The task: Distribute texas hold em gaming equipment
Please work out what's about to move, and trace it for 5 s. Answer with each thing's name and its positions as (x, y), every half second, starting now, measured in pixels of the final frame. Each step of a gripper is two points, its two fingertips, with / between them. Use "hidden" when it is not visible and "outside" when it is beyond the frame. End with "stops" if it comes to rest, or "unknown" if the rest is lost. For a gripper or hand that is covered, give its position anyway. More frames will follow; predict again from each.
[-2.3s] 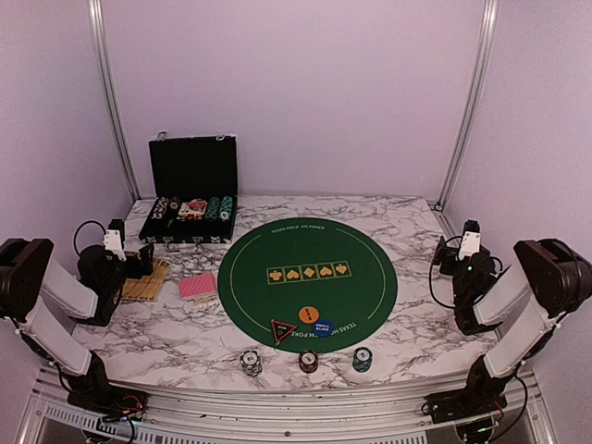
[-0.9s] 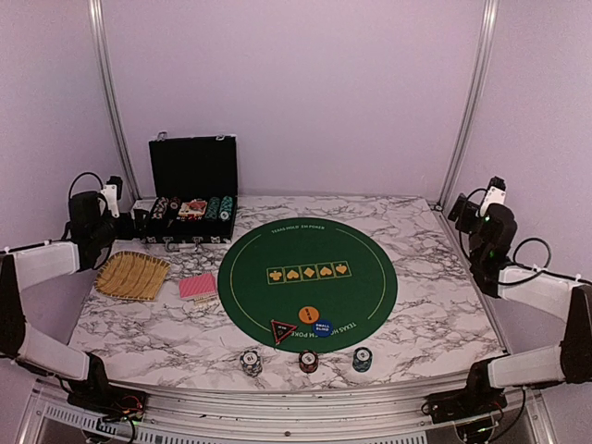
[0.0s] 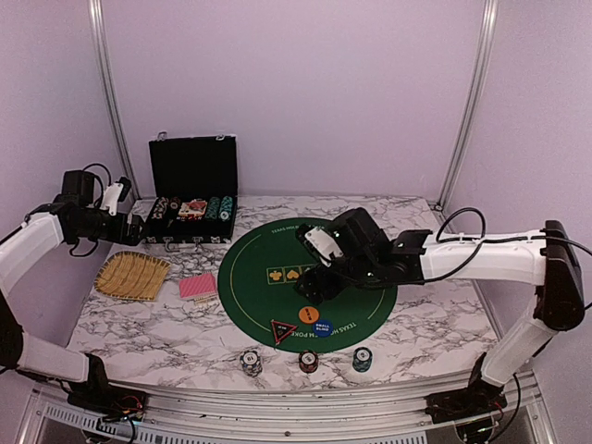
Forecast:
red and black triangular all-in marker: (281, 331) (281, 331) (281, 331) (281, 331) (278, 333) hidden hidden (274, 330) hidden hidden (236, 279)
robot's left gripper: (121, 226)/(149, 231) (121, 226)/(148, 232) (122, 220)/(148, 225) (121, 214)/(147, 220) stops
robot's right gripper: (296, 288)/(321, 269) (290, 328)/(302, 314) (285, 337)/(296, 323) (287, 342)/(297, 328) (278, 333)/(288, 320) (270, 330)/(286, 314) (275, 343)/(290, 329) (279, 343)/(289, 334) (262, 326)/(273, 319) (249, 300)/(260, 296) (239, 286)/(250, 282)

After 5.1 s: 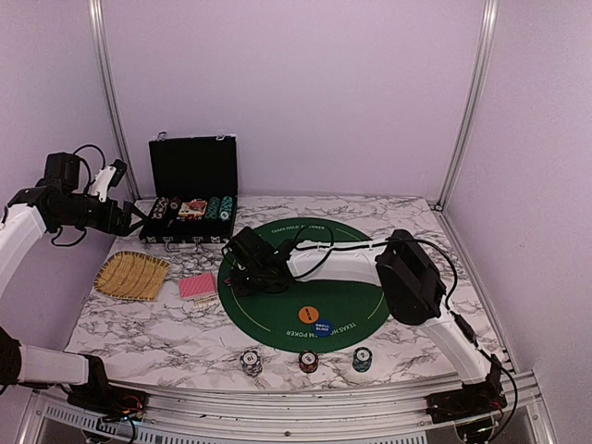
robot's right gripper: (237, 284)/(249, 281) (242, 283)/(268, 273) (285, 308)/(316, 296) (295, 324)/(322, 313) (301, 317)/(321, 310) (306, 311)/(324, 304) (309, 315)/(327, 310) (311, 311)/(325, 307) (310, 288)/(323, 285) (309, 265)/(320, 263) (308, 245)/(318, 244)

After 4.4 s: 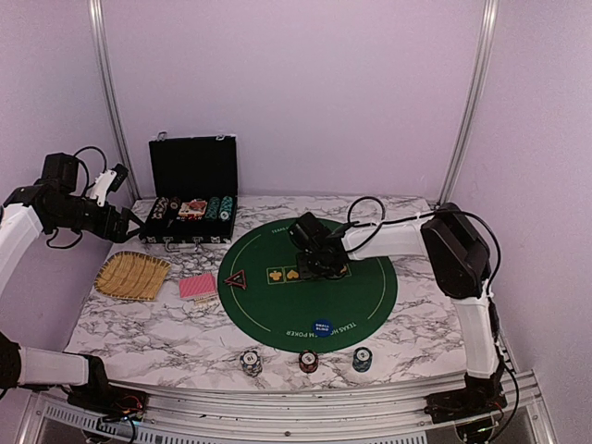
blue small blind button: (322, 327) (322, 327) (322, 327) (322, 327) (322, 327) (322, 327) hidden hidden (335, 324) stops
robot's right gripper: (308, 269)/(320, 268) (308, 248)/(318, 247) (305, 241)/(317, 240) (304, 245)/(327, 239) (303, 314)/(323, 300) (304, 328)/(322, 312) (312, 331)/(325, 319) (330, 331)/(340, 322) (331, 318)/(343, 309) (322, 313)/(332, 306) (326, 316)/(335, 310)

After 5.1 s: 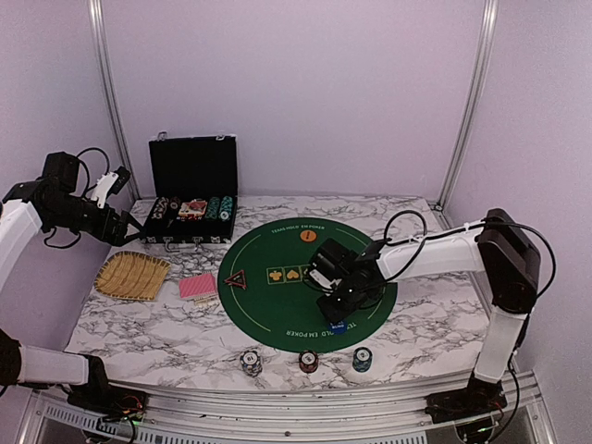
small stack of blue-white poker chips: (250, 359) (250, 359) (250, 359) (250, 359) hidden hidden hidden hidden hidden hidden (258, 308)
robot's right gripper: (327, 317)/(336, 311) (337, 322)/(348, 315) (305, 310)/(331, 290) (246, 357)/(268, 326) (243, 369)/(261, 337) (241, 371)/(254, 346) (243, 369)/(252, 350) (244, 367)/(251, 353) (244, 368)/(251, 353) (242, 363)/(250, 348) (260, 301)/(271, 290)

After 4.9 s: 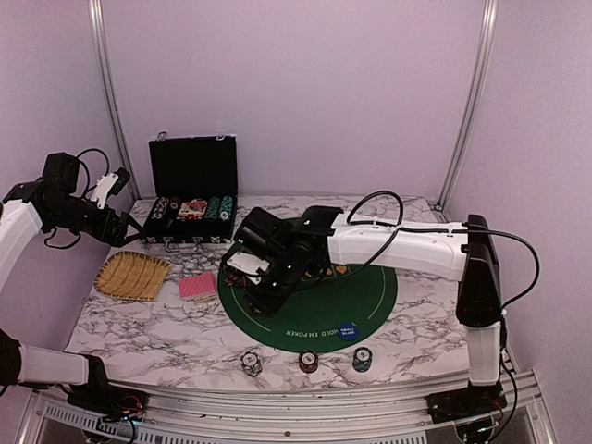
small stack of blue-white poker chips: (258, 308) hidden (327, 241) (327, 242) (326, 244) (326, 245) hidden hidden (326, 245) stops
robot's right gripper: (253, 313)/(264, 301) (301, 238)/(314, 232) (321, 239)/(333, 235) (320, 243)/(332, 239) (318, 247)/(334, 242) (311, 232)/(332, 223) (244, 311)/(270, 281) (239, 370)/(256, 338) (244, 373)/(256, 348) (247, 371)/(255, 355) (245, 369)/(252, 355)

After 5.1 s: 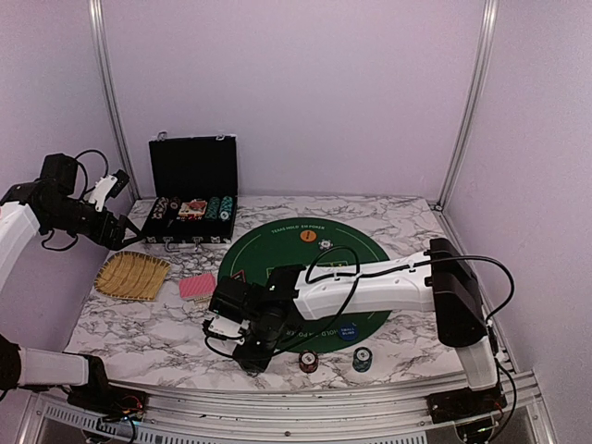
robot's left gripper: (118, 224)/(141, 236) (118, 224)/(141, 237) (118, 224)/(141, 237) (118, 224)/(141, 237) (119, 224)/(141, 237) (119, 225)/(141, 238) (121, 235)/(143, 248) stops
robot's right gripper: (245, 369)/(252, 355) (233, 333)/(242, 319) (247, 290)/(258, 281) (249, 295)/(259, 287) (249, 297)/(259, 289) (247, 298)/(261, 287) (252, 297)/(271, 280) (237, 362)/(257, 331) (242, 376)/(257, 349) (244, 376)/(256, 354) (246, 371)/(254, 358)

